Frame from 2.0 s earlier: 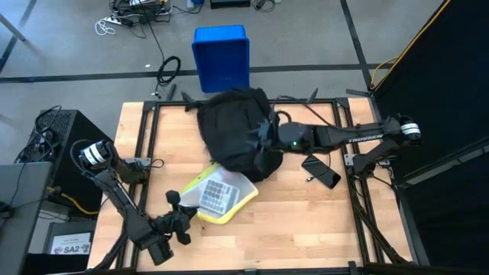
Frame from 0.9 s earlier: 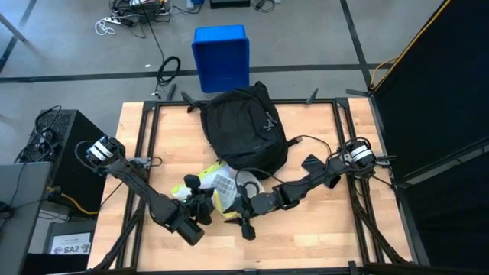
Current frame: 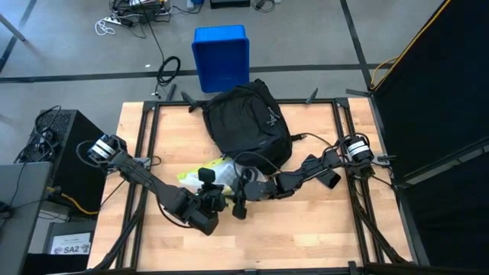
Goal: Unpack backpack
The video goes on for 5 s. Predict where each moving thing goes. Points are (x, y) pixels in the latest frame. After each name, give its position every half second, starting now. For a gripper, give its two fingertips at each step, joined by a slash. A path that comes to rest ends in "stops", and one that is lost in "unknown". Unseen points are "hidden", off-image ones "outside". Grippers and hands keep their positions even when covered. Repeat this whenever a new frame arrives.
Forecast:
clear pouch with yellow trim: (222, 181) (223, 182) (223, 183) (224, 184) (225, 184) (231, 187) (231, 189) (231, 188) (231, 189) (231, 191) (232, 192)
silver calculator: (235, 183) (235, 184) (235, 185) (235, 185) (235, 185) (241, 189) (241, 190) stops
robot's left gripper: (224, 186)/(224, 186) (224, 188)/(224, 188) (222, 190)/(222, 190) (219, 194)/(219, 194) (212, 196)/(212, 196) (213, 204)/(213, 204) (237, 201)/(238, 207) (240, 195)/(240, 204) (232, 205)/(232, 205) (224, 220)/(224, 220) (220, 220)/(220, 220)
robot's right gripper: (223, 194)/(224, 189) (224, 199)/(224, 195) (227, 202)/(227, 201) (228, 198)/(228, 198) (239, 199)/(239, 199) (260, 196)/(260, 196) (254, 196)/(254, 196) (254, 197)/(254, 197) (253, 203)/(253, 203) (251, 225)/(251, 225) (258, 216)/(258, 216)

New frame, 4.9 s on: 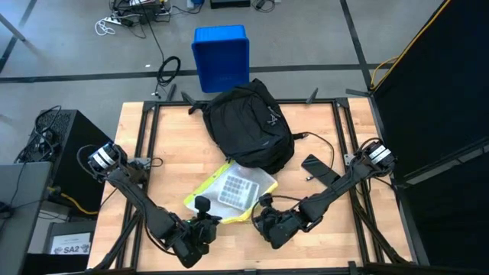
clear pouch with yellow trim: (231, 192) (235, 195) (239, 198) (244, 201) stops
silver calculator: (238, 192) (241, 195) (245, 198) (248, 201) stops
robot's left gripper: (221, 219)/(221, 219) (215, 220)/(215, 220) (208, 221)/(208, 221) (223, 221)/(223, 224) (225, 240)/(225, 240) (225, 238)/(225, 238) (225, 234)/(225, 234) (225, 234)/(225, 234) (226, 233)/(226, 233) (228, 230)/(228, 230) (229, 229)/(229, 229)
robot's right gripper: (255, 221)/(255, 221) (269, 206)/(269, 206) (279, 187)/(279, 187) (278, 188)/(278, 188) (275, 190)/(275, 190) (274, 190)/(274, 190) (273, 188)/(273, 188) (272, 186)/(272, 185) (276, 192)/(276, 190) (269, 226)/(266, 217) (261, 218)/(259, 208)

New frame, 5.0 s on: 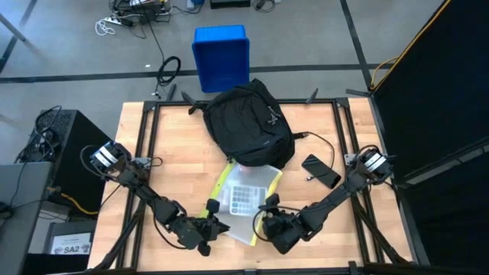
clear pouch with yellow trim: (242, 201) (236, 197) (228, 192) (228, 191) (227, 190) (227, 190) (226, 190) (226, 189) (224, 191) stops
silver calculator: (248, 201) (239, 201) (225, 206) (224, 207) (223, 207) (223, 207) (222, 207) (222, 207) (219, 208) stops
robot's left gripper: (229, 229)/(229, 229) (237, 224)/(237, 225) (233, 213)/(234, 223) (225, 195)/(228, 205) (226, 195)/(226, 195) (226, 195)/(226, 195) (227, 196)/(227, 196) (227, 198)/(227, 198) (226, 203)/(226, 203) stops
robot's right gripper: (261, 218)/(259, 208) (244, 207)/(244, 206) (230, 198)/(230, 198) (228, 199)/(228, 199) (230, 200)/(230, 200) (244, 221)/(244, 217) (244, 212)/(245, 205) (241, 206)/(241, 201) (247, 198)/(247, 198) (250, 212)/(250, 212) (239, 216)/(241, 205)

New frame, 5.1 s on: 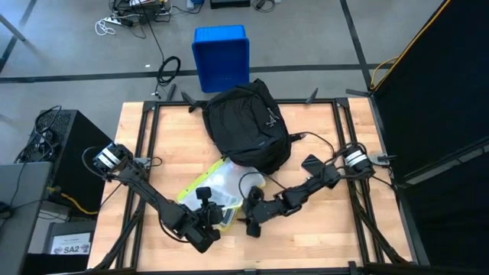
silver calculator: (218, 209) (218, 209) (218, 214) (221, 215) (220, 215) (222, 215) (226, 217) (224, 213) (229, 211) (256, 202) (288, 192)
robot's left gripper: (225, 206)/(225, 206) (224, 207)/(224, 207) (215, 220)/(215, 220) (215, 217)/(215, 217) (213, 213)/(213, 213) (220, 211)/(220, 211) (225, 205)/(225, 205) stops
robot's right gripper: (238, 218)/(239, 207) (251, 209)/(251, 208) (277, 185)/(277, 185) (282, 185)/(283, 182) (281, 195)/(281, 191) (245, 235)/(243, 229) (241, 230)/(238, 221) (234, 218)/(233, 212) (233, 217)/(233, 217) (260, 225)/(260, 225) (287, 203)/(287, 203)

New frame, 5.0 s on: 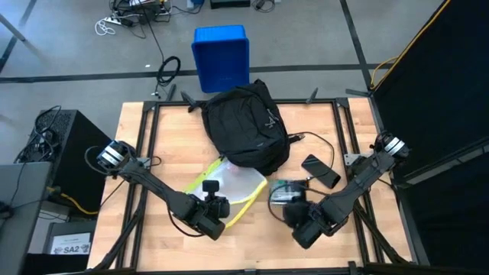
robot's left gripper: (224, 203)/(224, 203) (224, 203)/(224, 203) (225, 201)/(225, 201) (230, 200)/(230, 200) (239, 199)/(239, 199) stops
robot's right gripper: (287, 203)/(287, 203) (288, 204)/(288, 203) (282, 215)/(282, 206) (243, 224)/(243, 215) (243, 203)/(244, 197) (241, 212)/(242, 198) (242, 230)/(240, 214) (245, 231)/(247, 217) (237, 221)/(241, 211) (237, 230)/(238, 219) (238, 221)/(240, 211)

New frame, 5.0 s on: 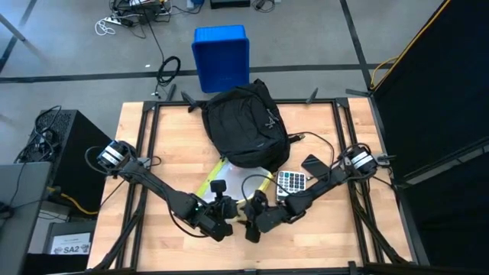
robot's right gripper: (238, 221)/(240, 211) (242, 215)/(245, 205) (242, 208)/(246, 199) (236, 214)/(238, 205) (234, 218)/(236, 210) (237, 213)/(237, 212) (248, 212)/(248, 212) (261, 204)/(261, 204) (278, 195)/(278, 195) (296, 184)/(296, 184) (315, 185)/(315, 185)

